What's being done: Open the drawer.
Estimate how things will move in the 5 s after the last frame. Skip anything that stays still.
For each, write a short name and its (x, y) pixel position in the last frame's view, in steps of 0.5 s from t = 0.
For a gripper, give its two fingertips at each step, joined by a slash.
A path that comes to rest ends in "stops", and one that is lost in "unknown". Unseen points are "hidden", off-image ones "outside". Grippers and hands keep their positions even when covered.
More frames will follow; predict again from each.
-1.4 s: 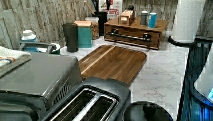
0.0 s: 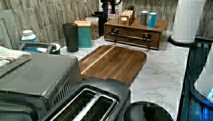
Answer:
wooden drawer with black pipe handle: (134, 33) (134, 33) (134, 33) (134, 33) (134, 33) (134, 33) (134, 33) (134, 33) (134, 34) (132, 35) (129, 38)
black robot gripper: (105, 15)/(113, 13) (113, 18)/(121, 13) (124, 24)/(132, 19) (124, 29)/(132, 24) (123, 36)/(130, 30) (122, 41)/(129, 35) (120, 43)/(126, 36) (120, 46)/(125, 39) (121, 46)/(123, 43) (117, 48)/(120, 44) (114, 51)/(116, 48)

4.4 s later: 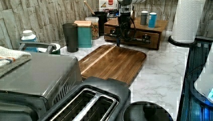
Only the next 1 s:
wooden drawer with black pipe handle: (133, 35) (130, 37) (127, 40)
black robot gripper: (118, 47)/(120, 44) (115, 50)/(117, 47) (111, 54)/(114, 51)

